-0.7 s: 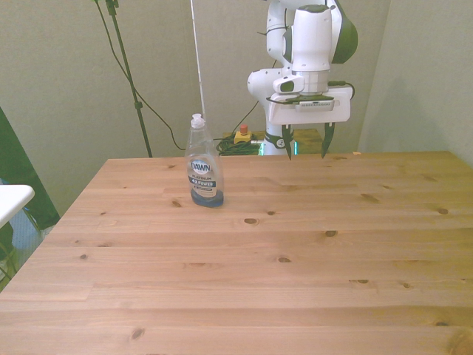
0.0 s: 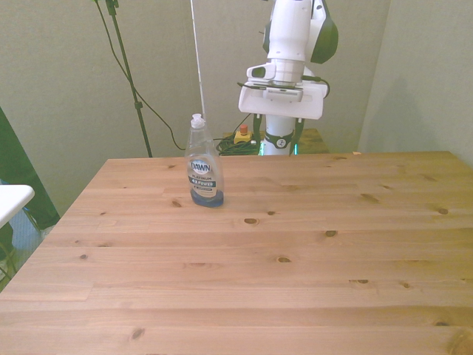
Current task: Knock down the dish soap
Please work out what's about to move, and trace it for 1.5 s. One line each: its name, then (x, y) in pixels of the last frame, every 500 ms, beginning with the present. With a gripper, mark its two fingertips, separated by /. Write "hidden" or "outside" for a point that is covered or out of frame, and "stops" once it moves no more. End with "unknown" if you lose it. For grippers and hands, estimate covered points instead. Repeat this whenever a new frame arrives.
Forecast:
clear Dawn dish soap bottle: (203, 166) (203, 166) (202, 166) (188, 201)
gripper: (253, 148)/(283, 152) (218, 137)/(235, 141) (206, 141)/(208, 141) (179, 155)/(179, 155)

